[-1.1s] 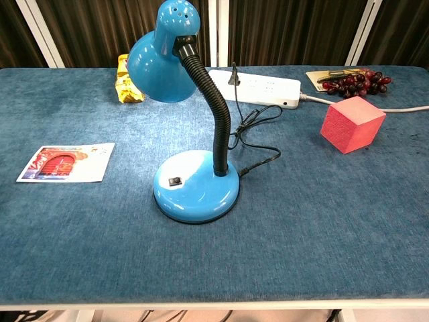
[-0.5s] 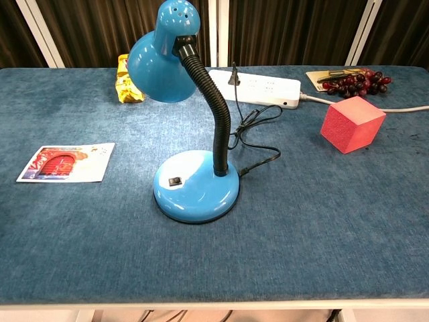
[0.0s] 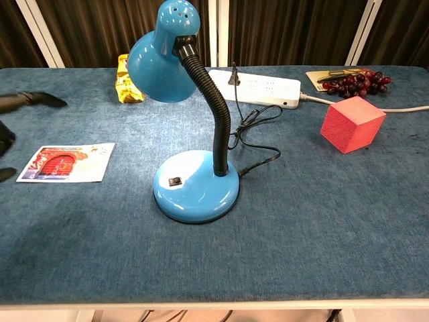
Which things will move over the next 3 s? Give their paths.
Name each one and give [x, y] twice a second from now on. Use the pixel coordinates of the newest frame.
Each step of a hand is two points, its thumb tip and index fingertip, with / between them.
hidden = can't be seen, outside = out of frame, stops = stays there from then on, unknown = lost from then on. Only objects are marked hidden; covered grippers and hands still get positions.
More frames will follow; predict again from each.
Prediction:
five-fingered robot hand: [15, 171]/[66, 105] [103, 207]/[153, 157] [123, 215]/[169, 172] [127, 219]/[175, 180] [130, 220]/[179, 182] [108, 195]/[153, 149] [72, 156]/[113, 99]

